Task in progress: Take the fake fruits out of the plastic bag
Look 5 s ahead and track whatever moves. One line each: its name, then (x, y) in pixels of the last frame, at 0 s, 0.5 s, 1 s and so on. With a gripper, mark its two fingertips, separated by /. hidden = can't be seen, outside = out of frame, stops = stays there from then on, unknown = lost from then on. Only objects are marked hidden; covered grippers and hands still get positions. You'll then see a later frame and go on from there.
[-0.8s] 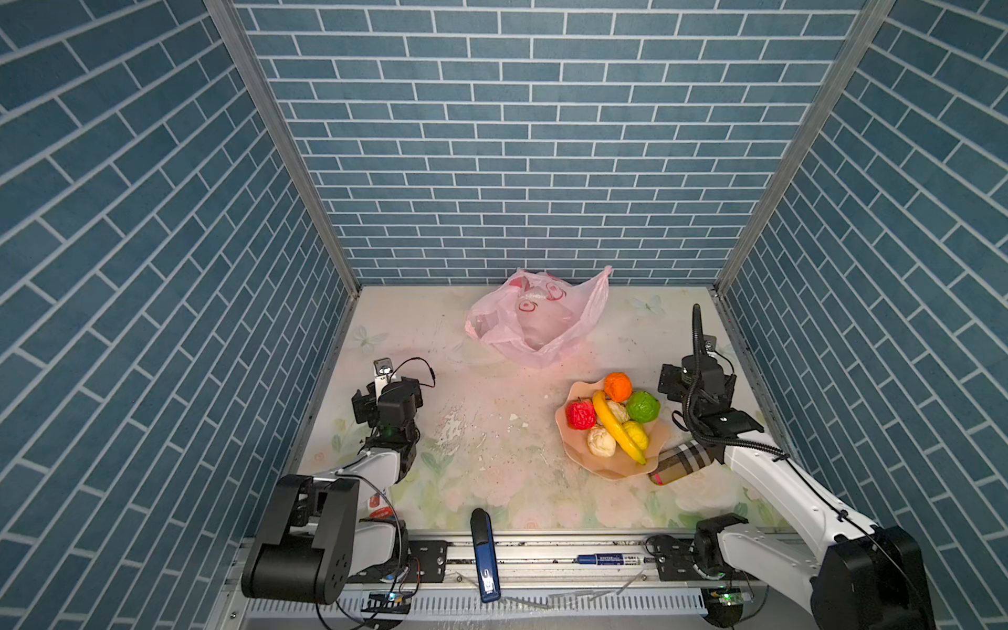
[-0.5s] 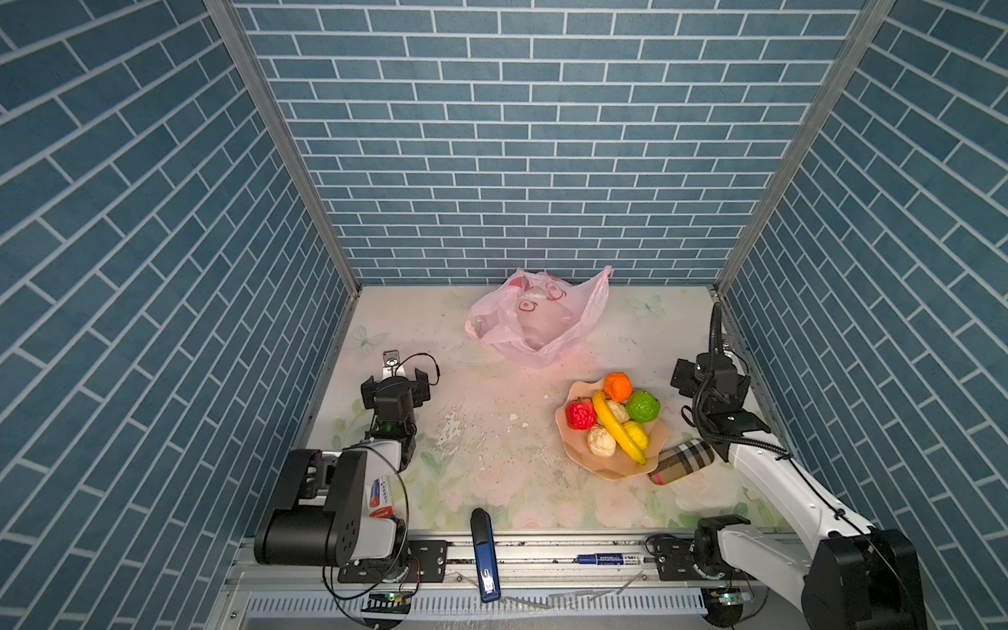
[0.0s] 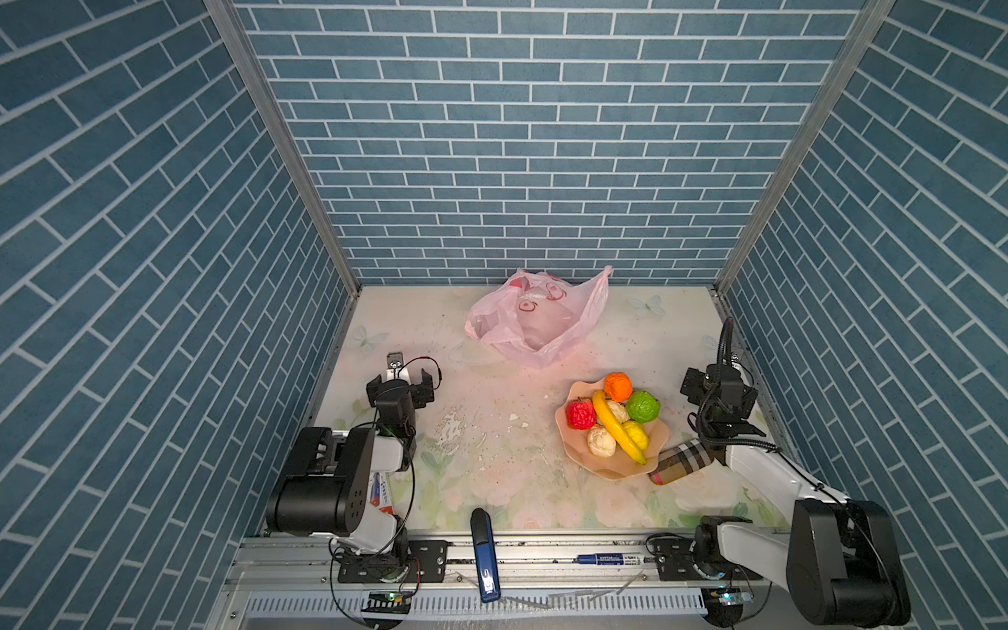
robot's right gripper: (698, 372)/(740, 387) (697, 369)/(738, 384) (694, 369)/(734, 384) (691, 367)/(730, 381) (684, 374)/(723, 385) stops

